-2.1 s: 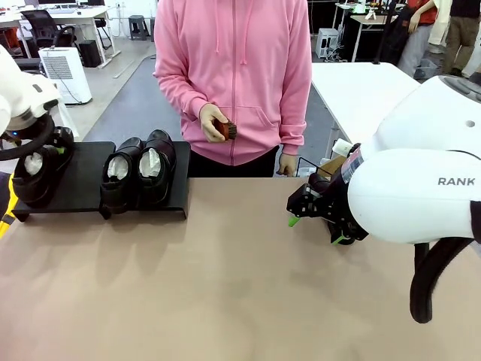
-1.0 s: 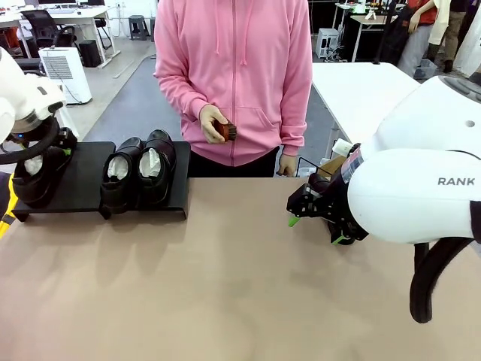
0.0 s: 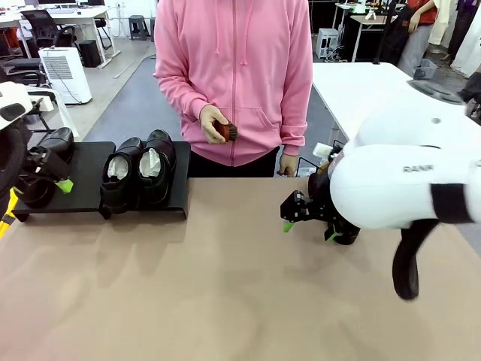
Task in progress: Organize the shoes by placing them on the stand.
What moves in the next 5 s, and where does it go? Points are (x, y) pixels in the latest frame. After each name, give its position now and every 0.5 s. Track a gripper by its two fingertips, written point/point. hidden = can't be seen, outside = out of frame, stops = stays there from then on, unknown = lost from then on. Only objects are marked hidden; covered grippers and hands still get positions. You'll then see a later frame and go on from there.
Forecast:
black leather shoe: (335, 208) (335, 208) (335, 208) (335, 208) (335, 208) (335, 208) (326, 205) (287, 211) (248, 256) (240, 266) (240, 266)
robot's right gripper: (325, 238)/(287, 227) (342, 193)/(308, 195) (340, 198)/(308, 202) (339, 208)/(308, 212) (332, 213)/(312, 215) (329, 213)/(325, 214) (322, 207)/(321, 207) (276, 218)/(275, 218) (235, 256)/(233, 256) (229, 268)/(221, 267) (235, 259)/(206, 252)

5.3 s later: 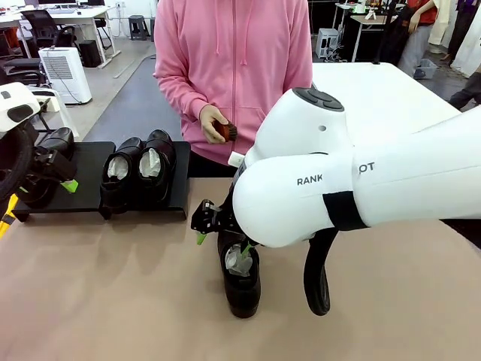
robot's left gripper: (72, 189)/(33, 187) (72, 189)/(33, 187) (72, 189)/(33, 187) (119, 232)/(80, 226) (181, 266)/(141, 260) (217, 264)/(178, 257) (236, 265)/(195, 263) (236, 276)/(196, 276) (234, 280)/(205, 281) (227, 281)/(219, 281) (225, 281)/(223, 281)
robot's right gripper: (240, 252)/(201, 241) (241, 258)/(201, 248) (241, 257)/(201, 247) (303, 211)/(265, 192) (369, 215)/(334, 191) (359, 213)/(323, 190) stops

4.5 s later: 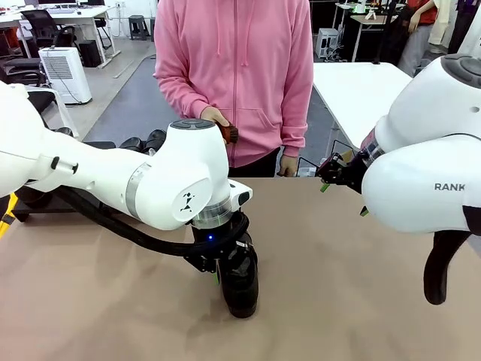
black leather shoe: (238, 267) (239, 271) (214, 243) (152, 171) (96, 129) (62, 123) (71, 141) (77, 147) (81, 163) (82, 167) (82, 167)
robot's left gripper: (227, 281)/(219, 281) (225, 281)/(223, 281) (210, 271)/(208, 270) (123, 187)/(121, 187) (61, 131)/(59, 131) (44, 144)/(42, 144) (57, 163)/(55, 163) (62, 165)/(61, 165) (68, 168)/(63, 168) (76, 163)/(54, 164) (78, 158)/(47, 160)

